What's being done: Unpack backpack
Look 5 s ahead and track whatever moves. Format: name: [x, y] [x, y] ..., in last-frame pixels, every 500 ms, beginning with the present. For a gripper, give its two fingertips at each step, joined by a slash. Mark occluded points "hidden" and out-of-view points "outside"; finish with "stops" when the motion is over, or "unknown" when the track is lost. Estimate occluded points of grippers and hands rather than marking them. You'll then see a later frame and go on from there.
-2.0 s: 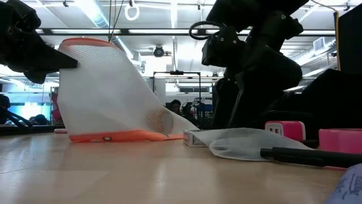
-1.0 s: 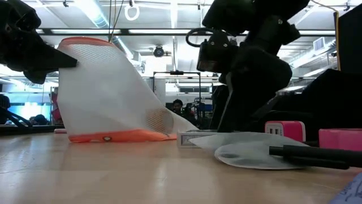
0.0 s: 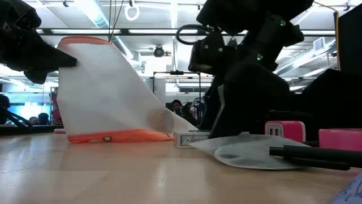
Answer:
white mesh pouch with orange trim: [110, 99] [110, 98] [109, 97] [107, 87] [110, 81] [112, 83] [114, 83] [115, 83] [115, 84] [116, 84] [121, 84]
white plastic eraser: [208, 139] [207, 137] [155, 43] hidden hidden hidden hidden hidden hidden hidden hidden
small brown cylinder: [159, 121] [159, 121] [159, 121] [162, 122] [165, 124] [171, 124] [174, 123] [175, 124] [174, 124] [177, 124] [181, 124]
robot's left gripper: [78, 64]/[78, 64] [78, 62]/[78, 62] [78, 60]/[78, 60] [87, 28]/[87, 28] [101, 2]/[101, 2] [102, 4]/[102, 4] [104, 5]/[104, 5] [105, 5]/[105, 5] [106, 6]/[106, 6] [105, 5]/[105, 5] [110, 7]/[110, 7]
robot's right gripper: [210, 156]/[201, 144] [201, 144]/[196, 139] [151, 48]/[152, 53] outside outside outside outside outside outside outside outside

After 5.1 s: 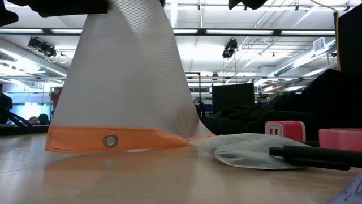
white mesh pouch with orange trim: [124, 84] [125, 84] [124, 84] [124, 84] [123, 86] [122, 86] [121, 87] [116, 84] [101, 76] [104, 74] [112, 74]
small brown cylinder: [183, 124] [183, 124] [183, 125] [182, 126] hidden hidden hidden hidden hidden [136, 113] [139, 114]
robot's left gripper: [112, 7]/[112, 7] [112, 8]/[112, 8] [113, 7]/[113, 7] [112, 8]/[112, 8] [109, 3]/[109, 3] [107, 2]/[107, 2] [107, 1]/[107, 1] [105, 2]/[105, 2] [83, 24]/[83, 24] outside [60, 32]/[60, 32]
robot's right gripper: outside outside outside/[117, 3] outside [164, 12]/[162, 26] [160, 71]/[157, 86] [156, 97]/[149, 114] [142, 84]/[142, 84] [153, 10]/[153, 10] [177, 44]/[177, 44] [180, 40]/[180, 40]

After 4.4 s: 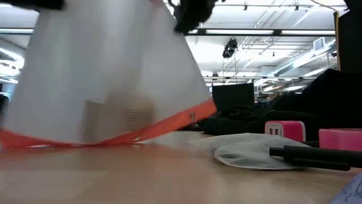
white mesh pouch with orange trim: [102, 74] [110, 74] [117, 73] [128, 80] [132, 86] [136, 87] stops
white plastic eraser: [103, 119] [107, 117] [112, 114] [97, 126] [97, 135] [105, 135] stops
pink USB charger: [285, 132] [285, 132] [285, 132] [285, 132] [285, 132] [285, 132] [285, 132] [285, 132] [277, 126] [273, 122] hidden
small brown cylinder: [136, 112] [138, 114] [141, 116] [142, 126] [149, 128] [153, 128] stops
robot's left gripper: [68, 5]/[68, 5] [60, 30]/[60, 30] [69, 35]/[69, 35] [83, 59]/[83, 59] [80, 73]/[80, 73] [89, 82]/[89, 82] [87, 83]/[87, 83] [87, 82]/[87, 82] stops
robot's right gripper: [176, 32]/[176, 32] [177, 45]/[177, 45] [191, 47]/[191, 47] [189, 48]/[189, 48] [193, 59]/[193, 59] [194, 61]/[194, 61] [206, 60]/[202, 64] [274, 90]/[253, 96] [289, 153]/[266, 149] [242, 81]/[235, 85] outside

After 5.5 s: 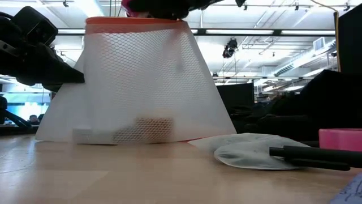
pink USB charger: [136, 7] [102, 122] [102, 122] [102, 122] [102, 122] [102, 122] [101, 122] [101, 122] [102, 123] stops
gray translucent soft bag: [255, 151] [255, 151] [255, 151] [264, 150] [223, 110] [156, 5] [144, 18] [132, 85] [122, 120] stops
robot's left gripper: [87, 80]/[87, 80] [87, 80]/[87, 80] [87, 79]/[87, 79] [87, 79]/[87, 79] [86, 79]/[86, 79] [86, 79]/[86, 79] [86, 79]/[86, 79] [86, 79]/[86, 79] [86, 77]/[86, 77] [87, 71]/[87, 71] [87, 72]/[87, 72]
robot's right gripper: [127, 8]/[128, 15] outside/[143, 12] [237, 51]/[214, 65] [269, 183]/[243, 168] [214, 104]/[214, 104] outside [140, 11]/[141, 14] outside/[154, 5] [208, 26]/[199, 42] [251, 128]/[242, 128] [262, 137]/[250, 135]

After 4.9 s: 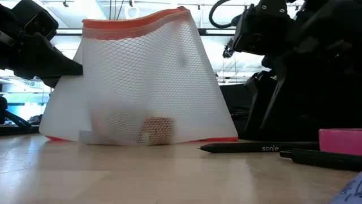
pink USB charger: [105, 123] [105, 123] [105, 123] [105, 123] [104, 124] [104, 125] [104, 126] [105, 129] stops
gray translucent soft bag: [123, 122] [123, 122] [123, 122] [123, 122] [124, 123] [124, 123] [125, 123] [129, 124] stops
black pen with white logo: [260, 147] [260, 147] [259, 147] [256, 120] [253, 94] hidden hidden [181, 119] [183, 120] stops
pink plastic box: [345, 144] [345, 144] [351, 144] [355, 144] stops
blue-white printed packet: [355, 194] [355, 194] [355, 194] [355, 194] [355, 194] [355, 194] [355, 194] [355, 194] [355, 194] [349, 192] [307, 119]
robot's right gripper: [263, 135]/[249, 135] [269, 139]/[256, 138] [277, 175]/[266, 167] [261, 153]/[260, 152] [230, 42]/[230, 43] outside outside outside outside outside/[354, 200] outside/[304, 203]

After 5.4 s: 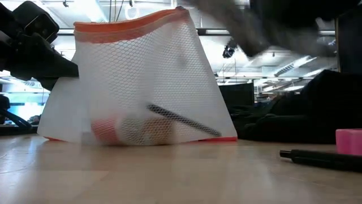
white mesh pouch with orange trim: [135, 83] [135, 83] [134, 84] [135, 87] [135, 87] [135, 87] [135, 87] [133, 87] stops
pink USB charger: [106, 130] [106, 130] [106, 131] [114, 136] stops
black pen with white logo: [184, 120] [184, 120] [184, 121] [184, 138] stops
black pen with clip: [337, 161] [337, 161] [337, 161] [337, 161] [337, 161] [337, 152] [269, 72] [192, 14] [143, 2] [144, 1] hidden
blue-white printed packet: [257, 25] hidden [118, 42] [107, 81] [107, 81] [107, 81] [107, 81] [104, 81] [100, 80] [103, 83] [107, 83]
robot's right gripper: [257, 49]/[256, 50] outside outside/[142, 1] outside [310, 140]/[290, 142] [305, 186]/[296, 180] [244, 113]/[243, 113] outside outside outside outside/[106, 1]

